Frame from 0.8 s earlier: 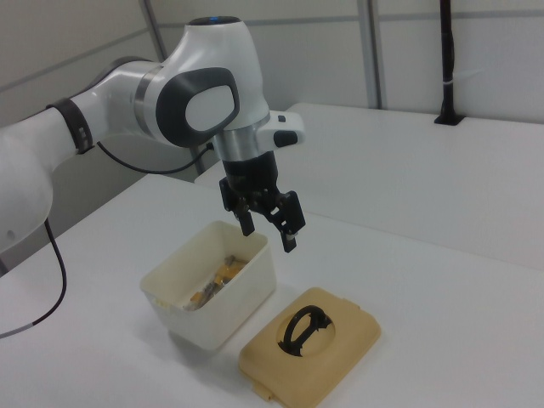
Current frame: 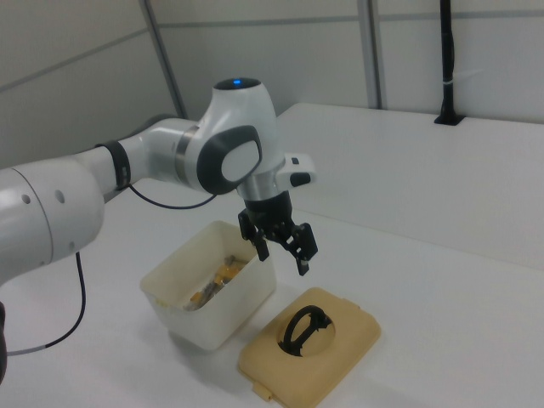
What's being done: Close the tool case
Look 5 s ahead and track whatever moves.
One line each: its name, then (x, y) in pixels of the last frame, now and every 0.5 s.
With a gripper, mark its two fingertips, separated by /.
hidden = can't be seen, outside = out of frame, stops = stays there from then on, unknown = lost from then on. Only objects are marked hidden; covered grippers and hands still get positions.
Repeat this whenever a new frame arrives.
tan lid with black handle: (309, 347) (309, 347) (309, 347) (309, 347) (312, 342) (318, 334) (316, 317) (302, 286) (262, 268) (226, 259) (208, 265)
gripper: (303, 272)/(267, 259) (311, 298)/(275, 284) (319, 318)/(284, 305) (316, 323)/(291, 313) (308, 322)/(304, 320) (315, 317)/(310, 315) (318, 287)/(313, 285) (299, 259)/(295, 257) (253, 236)/(249, 235) (216, 231)/(213, 230) (202, 243)/(198, 241)

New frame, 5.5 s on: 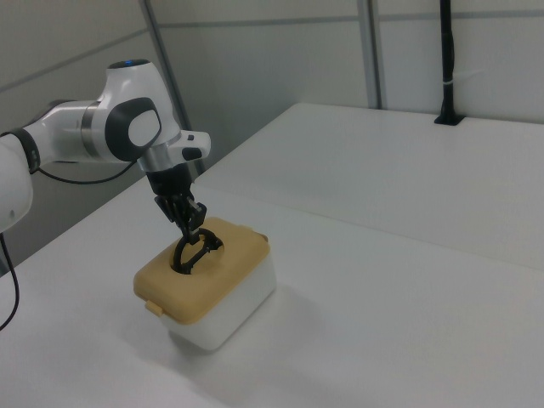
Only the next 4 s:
gripper: (195, 242)/(192, 241) (196, 240)/(192, 239) (201, 236)/(194, 233) (206, 234)/(183, 225) (202, 224)/(175, 214) (211, 222)/(181, 212) (270, 246)/(236, 232) (286, 254)/(249, 238) (284, 253)/(247, 237)

